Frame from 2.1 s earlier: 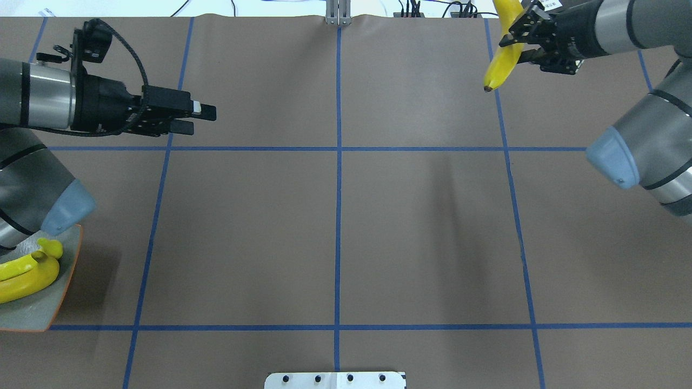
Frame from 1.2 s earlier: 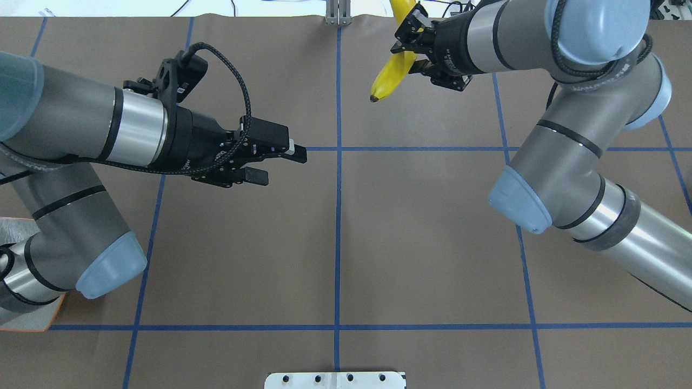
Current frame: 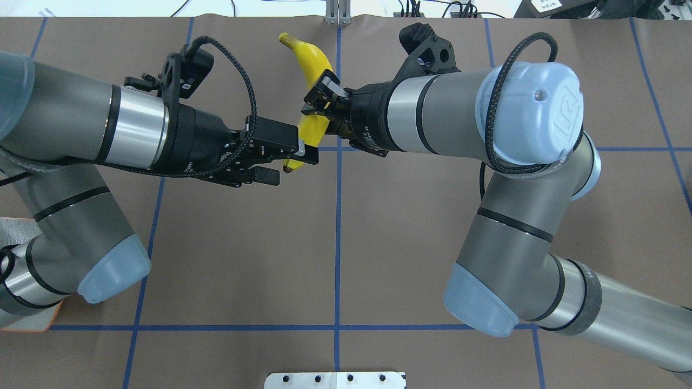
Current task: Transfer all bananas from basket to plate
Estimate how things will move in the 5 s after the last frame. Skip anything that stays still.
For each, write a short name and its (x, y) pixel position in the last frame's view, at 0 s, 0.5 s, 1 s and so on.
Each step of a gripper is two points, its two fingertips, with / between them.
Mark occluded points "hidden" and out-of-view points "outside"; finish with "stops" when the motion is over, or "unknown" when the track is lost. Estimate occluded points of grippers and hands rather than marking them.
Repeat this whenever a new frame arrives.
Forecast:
long yellow banana: (311, 102) (308, 107) (307, 110) (305, 112) (269, 129) (193, 182) (121, 229) (51, 274) (37, 282) (32, 284) (29, 285)
greenish yellow banana: hidden hidden hidden hidden hidden (14, 267) (14, 267) (14, 267) (15, 262) (16, 256) (17, 253)
robot's left gripper: (280, 175)/(315, 156) (285, 173)/(315, 159) (297, 170)/(311, 165) (295, 171)/(308, 166) (256, 187)/(268, 185) (164, 232)/(174, 238) (70, 278)/(76, 290) (19, 299)/(22, 313) outside outside outside
robot's right gripper: (305, 110)/(323, 127) (300, 117)/(319, 134) (301, 121)/(320, 137) (290, 110)/(334, 142) (345, 99)/(388, 128) (447, 92)/(487, 111) (538, 88)/(577, 99) (639, 88)/(677, 91) (675, 87)/outside (683, 91)/outside outside

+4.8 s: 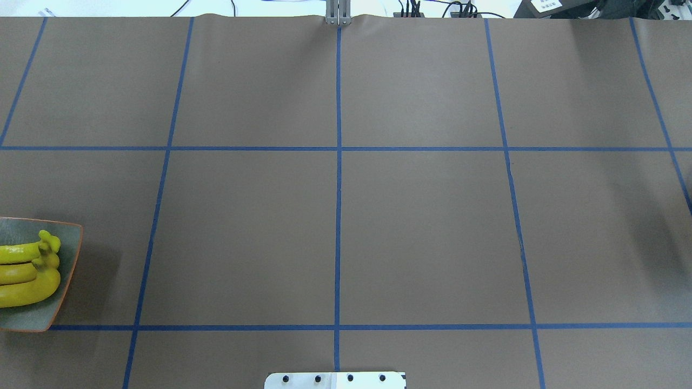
thick yellow banana: hidden hidden hidden hidden hidden hidden hidden hidden hidden (641, 54) (537, 40)
robot's left gripper: outside outside outside (10, 181)/(7, 212) (13, 175)/(11, 207) (14, 174)/(12, 205) (16, 170)/(16, 199) (38, 122)/(50, 136) (92, 92)/(107, 90) (164, 104)/(188, 85) (223, 118)/(251, 96)
robot's right gripper: outside outside outside outside outside outside outside outside outside (641, 28)/(657, 39) (536, 15)/(553, 29)

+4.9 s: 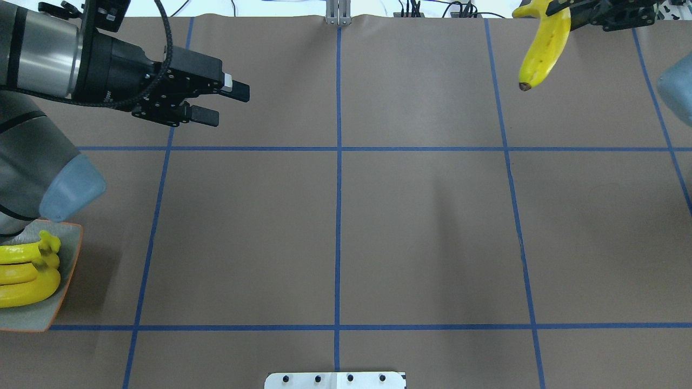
thick yellow banana: (546, 38) (463, 57) (393, 92) (353, 115) (334, 123) (330, 123) (331, 126) (328, 127) (305, 130) (217, 164) (102, 196)
robot's left gripper: (217, 117)/(245, 94) (261, 135)/(292, 116) (281, 148)/(313, 131) (285, 154)/(317, 138) (290, 160)/(322, 146) (311, 175)/(341, 167) (325, 177)/(338, 174) (322, 177)/(334, 174) (300, 184)/(311, 181) (206, 216)/(214, 218) (95, 245)/(102, 249)
robot's right gripper: (547, 14)/(564, 28) (460, 27)/(478, 42) (390, 66)/(409, 79) (348, 90)/(369, 103) (330, 93)/(352, 107) (327, 92)/(349, 106) (329, 91)/(352, 105) (323, 82)/(366, 108) (352, 66)/(402, 98) (461, 55)/(505, 79) (576, 63)/(617, 73)

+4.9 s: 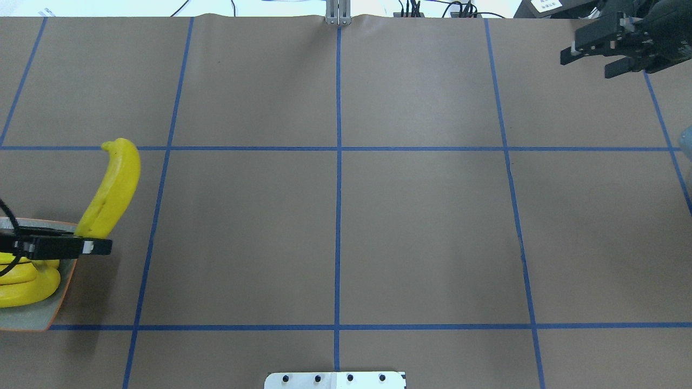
thick yellow banana: (111, 192) (24, 224) (5, 235) (4, 247) (8, 255) stops
robot's left gripper: (107, 242)/(113, 246) (16, 272)/(22, 277) outside outside outside outside outside outside outside outside outside
robot's right gripper: (563, 61)/(604, 74) (681, 74)/outside outside outside outside outside outside outside outside outside outside

